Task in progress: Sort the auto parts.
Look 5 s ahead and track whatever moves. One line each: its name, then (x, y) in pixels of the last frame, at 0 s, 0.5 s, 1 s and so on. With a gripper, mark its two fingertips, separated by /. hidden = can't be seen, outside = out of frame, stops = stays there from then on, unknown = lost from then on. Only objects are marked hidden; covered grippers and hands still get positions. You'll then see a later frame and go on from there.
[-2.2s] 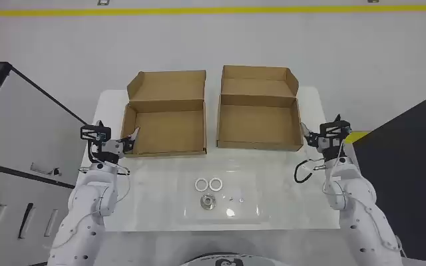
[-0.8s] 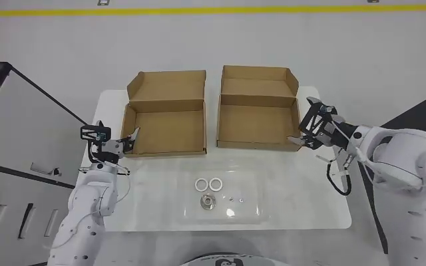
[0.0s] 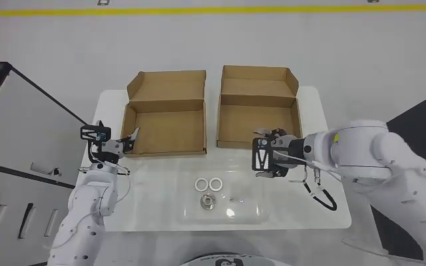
robot's right gripper: (258, 180)/(258, 129) (264, 201)/(253, 152) (266, 208)/(250, 162) (259, 206)/(245, 162) (253, 207)/(242, 164) (254, 208)/(242, 165) (252, 219)/(245, 174) (247, 221)/(241, 178) (248, 216)/(245, 182) (243, 210)/(242, 190) (242, 207)/(241, 189)

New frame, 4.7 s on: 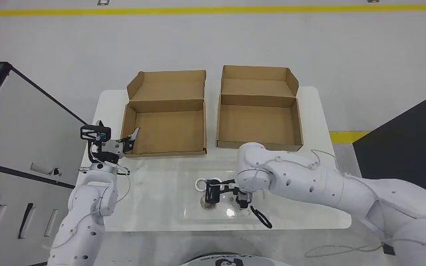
small silver nut: hidden hidden hidden hidden hidden hidden (227, 198) (222, 194) (225, 187) (230, 172) (247, 157)
robot's right gripper: (242, 210)/(241, 191) (241, 207)/(241, 190) (241, 206)/(241, 193) (242, 199)/(242, 199) (245, 194)/(245, 194) (248, 196)/(248, 196) (228, 199)/(228, 198) (222, 193)/(222, 192) (225, 189)/(225, 188) (229, 169)/(229, 168) (246, 152)/(245, 151)

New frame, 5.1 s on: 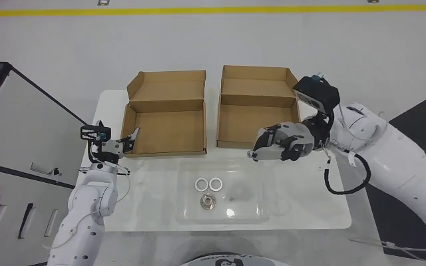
small silver nut: (250, 154) (250, 152) (250, 152) (271, 159) (293, 163) (318, 146) (280, 139) (310, 125) (286, 138) (279, 151) (298, 159)
robot's right gripper: (250, 154)/(249, 153) (250, 151)/(249, 150) (250, 151)/(249, 151) (272, 158)/(271, 157) (291, 166)/(289, 165) (330, 148)/(327, 148) (270, 137)/(269, 136) (303, 127)/(301, 127) (289, 133)/(288, 133) (280, 152)/(278, 151) (302, 163)/(300, 162)

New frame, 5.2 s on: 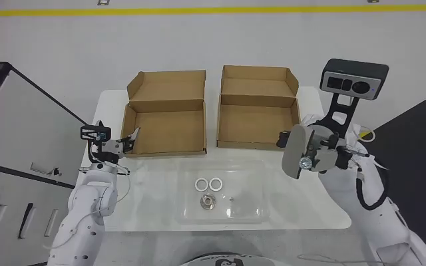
small silver nut: (306, 163) (297, 144) (288, 127) (280, 111) (272, 95) hidden hidden hidden hidden hidden hidden
robot's right gripper: (302, 163)/(300, 162) (300, 159)/(298, 158) (264, 103)/(263, 102) (276, 96)/(276, 95) (274, 93)/(274, 92) (278, 103)/(278, 102) (282, 117)/(282, 116) (283, 122)/(284, 122) (280, 124)/(280, 123) (275, 126)/(275, 126) (275, 130)/(275, 129)

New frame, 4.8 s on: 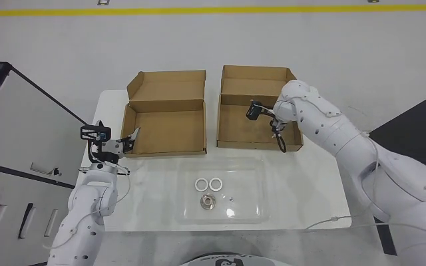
robot's right gripper: (275, 129)/(275, 129) (272, 135)/(278, 124) (267, 136)/(282, 108) (263, 125)/(277, 92) (256, 144)/(262, 101) (263, 156)/(266, 109) (260, 156)/(265, 109) (250, 170)/(250, 119) (250, 182)/(243, 133) (247, 191)/(241, 144) (244, 196)/(239, 152)

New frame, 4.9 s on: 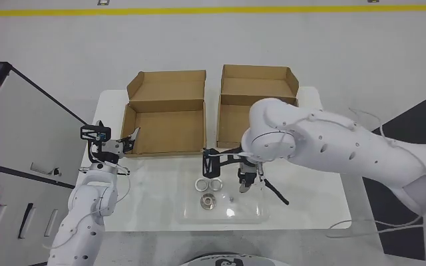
robot's right gripper: (244, 195)/(239, 150) (242, 203)/(237, 159) (239, 209)/(236, 168) (239, 212)/(235, 173) (239, 213)/(235, 173) (238, 214)/(235, 173) (235, 217)/(235, 176) (232, 211)/(232, 188) (231, 207)/(232, 189) (231, 197)/(231, 196) (231, 190)/(231, 190)

